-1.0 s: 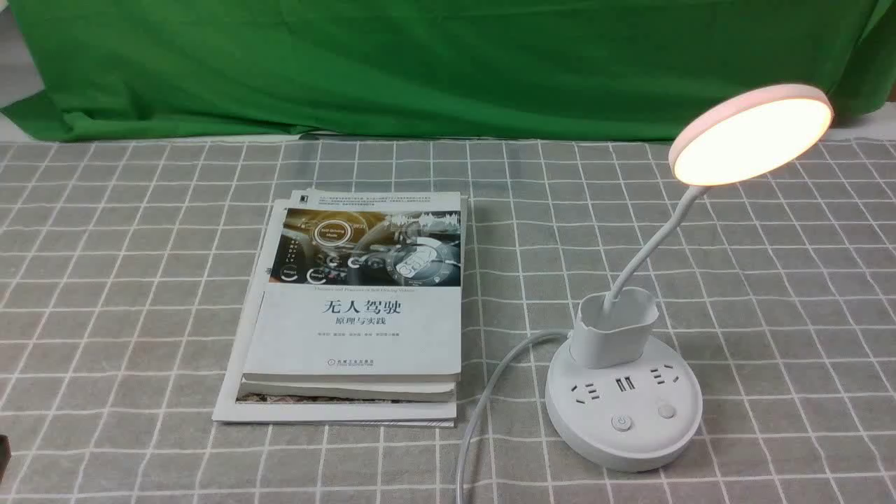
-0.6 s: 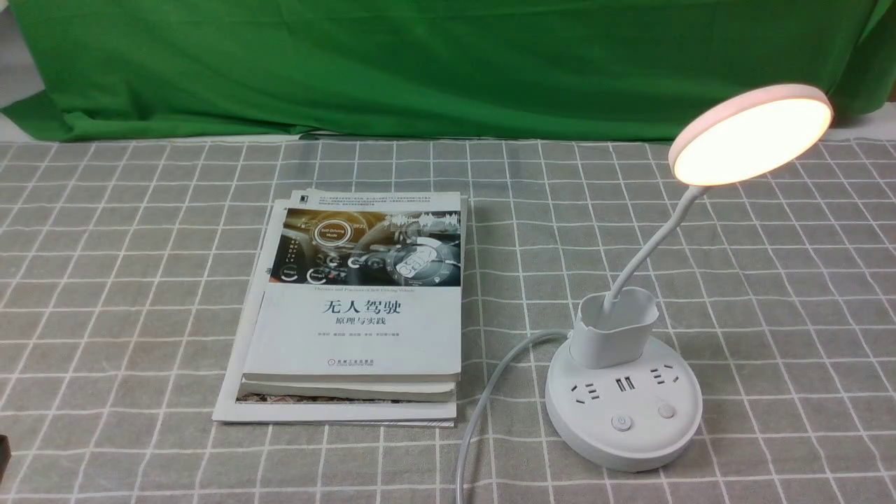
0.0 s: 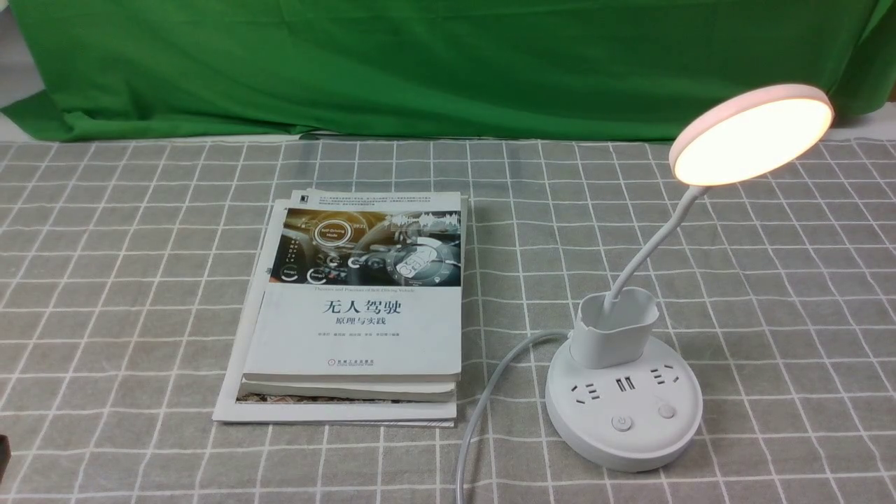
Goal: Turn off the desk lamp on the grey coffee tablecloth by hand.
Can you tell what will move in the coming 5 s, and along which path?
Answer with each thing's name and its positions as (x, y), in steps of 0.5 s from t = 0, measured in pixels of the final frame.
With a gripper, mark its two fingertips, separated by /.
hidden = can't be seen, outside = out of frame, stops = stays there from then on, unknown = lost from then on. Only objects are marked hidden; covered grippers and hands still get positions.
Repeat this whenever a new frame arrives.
robot's right gripper: outside outside (807, 420)/(812, 420) (675, 390)/(679, 389) (663, 411)/(666, 410) (664, 402)/(668, 401) (662, 378)/(666, 377) (651, 397)/(655, 395) (656, 371)/(661, 370) (661, 409)/(666, 408) (761, 362)/(769, 361)

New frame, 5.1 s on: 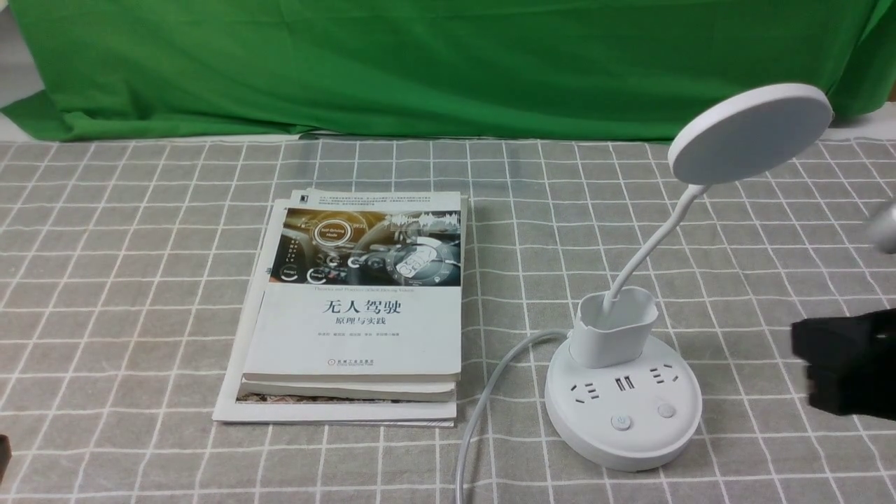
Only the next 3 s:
robot's right gripper: (798, 338)/(807, 336) (874, 366)/(879, 365) (873, 366)/(878, 364) outside outside outside outside

